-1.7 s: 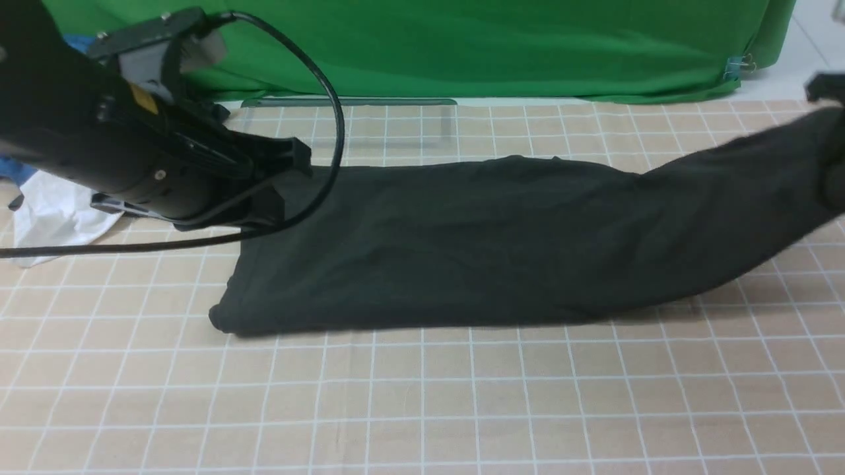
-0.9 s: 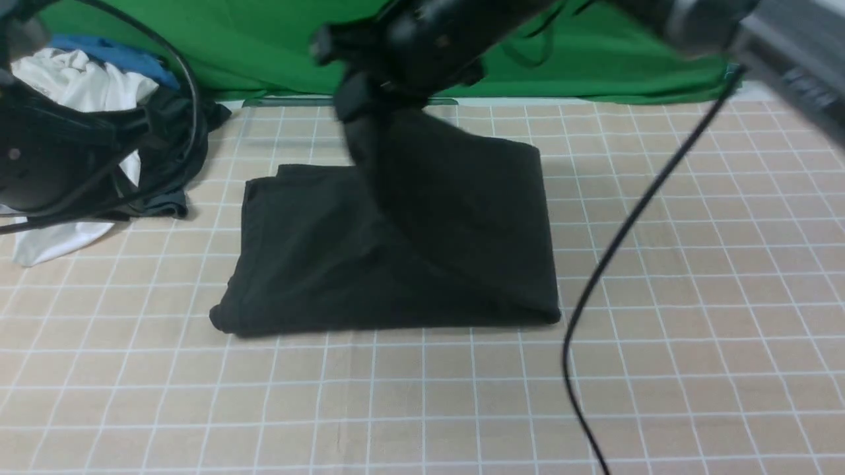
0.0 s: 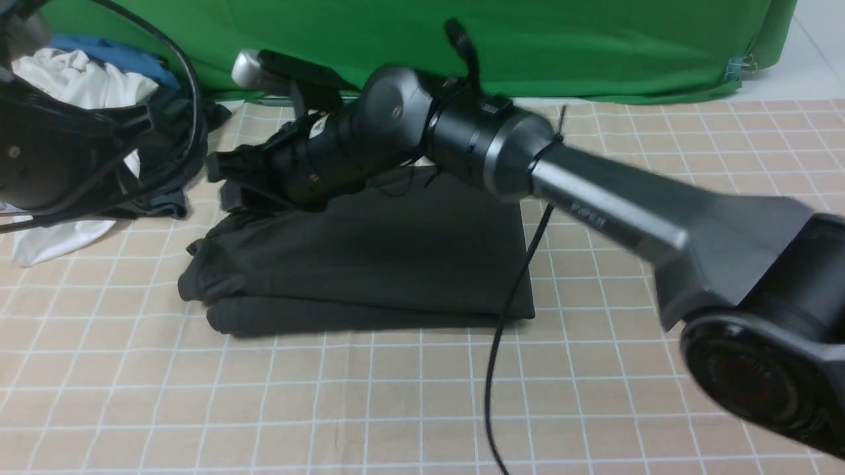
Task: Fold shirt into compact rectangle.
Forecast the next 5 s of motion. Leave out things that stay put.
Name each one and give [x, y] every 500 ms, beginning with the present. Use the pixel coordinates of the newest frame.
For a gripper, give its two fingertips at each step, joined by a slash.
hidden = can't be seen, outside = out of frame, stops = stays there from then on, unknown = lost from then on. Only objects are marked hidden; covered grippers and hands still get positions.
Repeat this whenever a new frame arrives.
robot's left gripper: [132, 202]/[139, 200] [207, 230]/[212, 228] [182, 216]/[203, 209] [196, 258]/[223, 248] [190, 192]/[195, 192] [198, 205]/[206, 204] [173, 206]/[211, 197] [253, 272]/[254, 271] [245, 324]/[246, 324] [220, 295]/[222, 295] [219, 327]/[221, 327]
robot's right gripper: [223, 192]/[261, 195] [478, 63]/[481, 63] [527, 99]/[530, 98] [527, 102]/[530, 101] [527, 100]/[530, 99] [526, 99]/[529, 98] [527, 100]/[529, 99] [533, 101]/[536, 100] [533, 102]/[536, 101] [532, 102]/[536, 101] [535, 94]/[539, 93]

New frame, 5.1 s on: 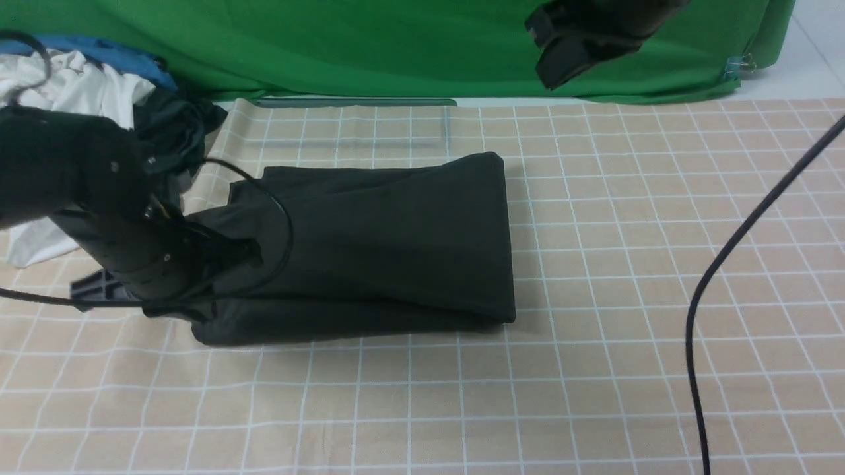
dark grey shirt: [357, 251] [357, 251] [357, 251] [357, 251] [357, 251] [357, 251] [450, 248] [459, 250] [466, 251] stops
robot's left gripper: [209, 318]/[211, 318] [71, 158]/[73, 157] [4, 316]/[6, 315] [36, 376]/[38, 375] [38, 380]/[39, 380] [40, 391]/[42, 391] [41, 397]/[42, 397] [38, 380]/[40, 379] [28, 342]/[29, 341] [7, 290]/[9, 290] outside
robot's right gripper: [543, 75]/[547, 74] outside outside [655, 100]/[658, 100] [519, 164]/[564, 176] [468, 222]/[493, 225] [561, 206]/[570, 207] [620, 151]/[636, 150] outside outside outside

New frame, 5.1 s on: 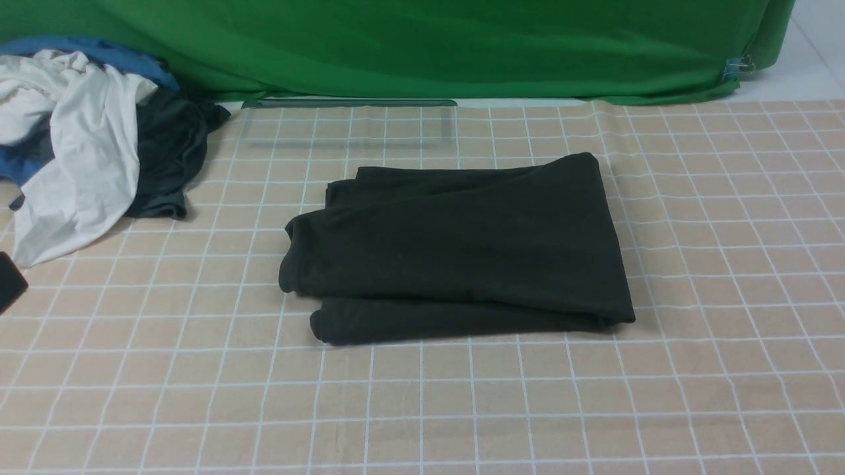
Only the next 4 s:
robot's left gripper: outside outside [30, 396]/[32, 396] [37, 403]/[38, 403] stops

